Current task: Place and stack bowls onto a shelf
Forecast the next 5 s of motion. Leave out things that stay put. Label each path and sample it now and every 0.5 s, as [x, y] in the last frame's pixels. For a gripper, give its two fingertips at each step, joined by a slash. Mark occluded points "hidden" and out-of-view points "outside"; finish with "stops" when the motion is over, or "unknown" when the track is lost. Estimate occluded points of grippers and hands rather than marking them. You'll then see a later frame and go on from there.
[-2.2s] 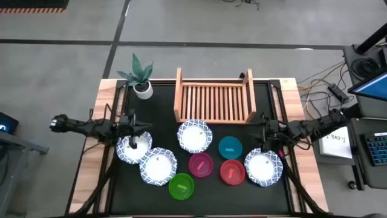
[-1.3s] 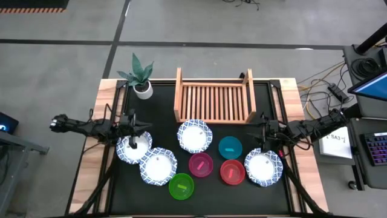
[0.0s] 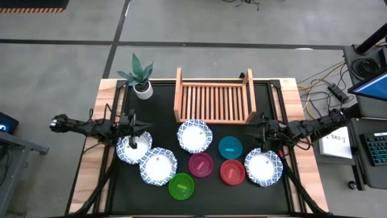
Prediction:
blue-and-white paper bowl: [195, 136] [195, 136] [195, 136] [195, 136] [195, 136] [195, 136] [195, 136] [195, 136] [195, 136] [195, 136] [196, 127]
left gripper: [152, 125]/[152, 124] [151, 124]/[151, 122] [144, 118]/[144, 117] [136, 113]/[136, 112] [137, 110]/[137, 109] [139, 106]/[138, 105] [141, 101]/[141, 100] stops
right gripper: [247, 134]/[246, 124] [248, 128]/[248, 119] [247, 120]/[247, 113] [235, 125]/[234, 117] [219, 132]/[217, 124] [206, 134]/[206, 127] [200, 129]/[203, 123] [199, 128]/[204, 123] [202, 132]/[208, 127] [203, 132]/[206, 129] [205, 122]/[206, 120]

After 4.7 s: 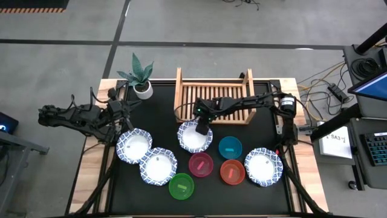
blue-and-white paper bowl: [195, 136] [197, 121] [198, 105] [197, 102] stops
teal plastic bowl: [230, 148] [230, 148] [230, 148] [230, 148] [230, 148] [230, 148] [230, 148] [230, 148] [230, 148] [228, 145] [223, 127]
right gripper: [203, 131]/[204, 130] [205, 116]/[207, 114] [207, 101]/[209, 99] [206, 98]/[209, 95] [204, 110]/[209, 107] [204, 124]/[210, 120] [210, 131]/[215, 126] [223, 140]/[226, 133] [230, 144]/[231, 139] [230, 140]/[230, 138] [225, 123]/[226, 121]

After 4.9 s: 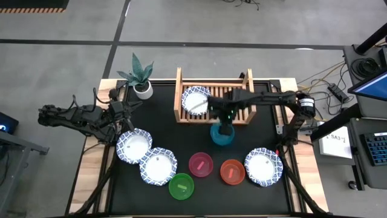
teal plastic bowl: [222, 133] [225, 104] [226, 101] [226, 103] [226, 104] [226, 104] [227, 99] stops
left gripper: [143, 103]/[143, 102] [143, 103]/[143, 102] [143, 103]/[143, 102] [143, 103]/[143, 102] [143, 103]/[143, 102] [143, 103]/[143, 102] [143, 103]/[143, 102] [145, 104]/[144, 103] [149, 106]/[149, 105] [153, 108]/[153, 107] [154, 107]/[153, 106]
right gripper: [225, 129]/[226, 127] [227, 101]/[228, 99] [227, 98]/[228, 95] [227, 99]/[228, 97] [227, 99]/[229, 96] [223, 102]/[227, 95] [222, 100]/[226, 93] [219, 107]/[223, 102] [212, 124]/[216, 119] [206, 139]/[211, 133] [205, 148]/[210, 141]

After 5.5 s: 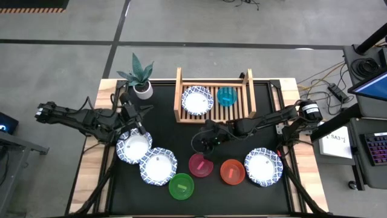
magenta plastic bowl: [201, 165] [201, 165] [201, 167] [204, 154] [216, 106] [227, 93] stops
left gripper: [154, 107]/[154, 105] [154, 107]/[154, 105] [155, 107]/[154, 106] [155, 107]/[154, 106] [155, 107]/[154, 106] [155, 107]/[154, 106] [155, 107]/[154, 106] [155, 107]/[154, 106] [155, 107]/[154, 106] [155, 107]/[154, 106] [170, 131]/[170, 130]
right gripper: [204, 156]/[209, 150] [204, 163]/[210, 158] [206, 164]/[207, 162] [209, 152]/[211, 150] [221, 105]/[223, 103] [229, 92]/[230, 90] [229, 91]/[230, 90] [228, 91]/[232, 87] [226, 95]/[231, 91] [224, 99]/[229, 94] [209, 108]/[210, 105]

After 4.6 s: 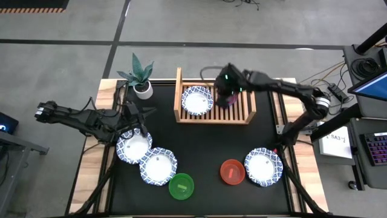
blue-and-white paper bowl: [158, 167] [158, 167] [158, 167] [158, 167] [158, 167] [161, 164] [174, 156] [195, 106] [200, 94] [198, 98] [197, 100]
left gripper: [157, 110]/[157, 108] [169, 136]/[169, 133] [162, 155]/[164, 148] [157, 158]/[157, 151] [151, 162]/[149, 154] [152, 159]/[151, 157] [161, 152]/[161, 150] [181, 107]/[180, 105] [186, 98]/[186, 96] [188, 101]/[185, 98] [188, 104]/[183, 100]
right gripper: [221, 107]/[226, 102] [210, 109]/[211, 106] [215, 112]/[217, 109] [216, 115]/[217, 112] [216, 117]/[218, 114] [216, 117]/[218, 114] [219, 119]/[220, 116] stops

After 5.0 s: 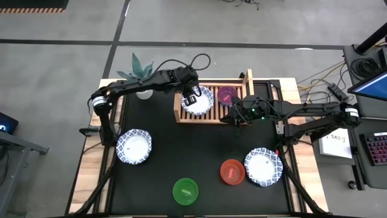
red plastic bowl: [232, 172] [232, 172] [232, 172] [232, 172] [232, 172] [231, 171] [228, 169] [225, 167] [221, 165] [216, 163] [211, 161]
left gripper: [188, 104]/[183, 100] [184, 128]/[182, 121] [175, 123]/[174, 116] [168, 119]/[168, 113] stops
right gripper: [220, 121]/[221, 118] [220, 121]/[221, 118] [220, 134]/[221, 129] [221, 148]/[223, 141] [229, 165]/[232, 158] [230, 167]/[233, 161] [226, 160]/[229, 155] [223, 152]/[225, 149] [221, 151]/[222, 148] [218, 154]/[220, 152] [216, 157]/[218, 155]

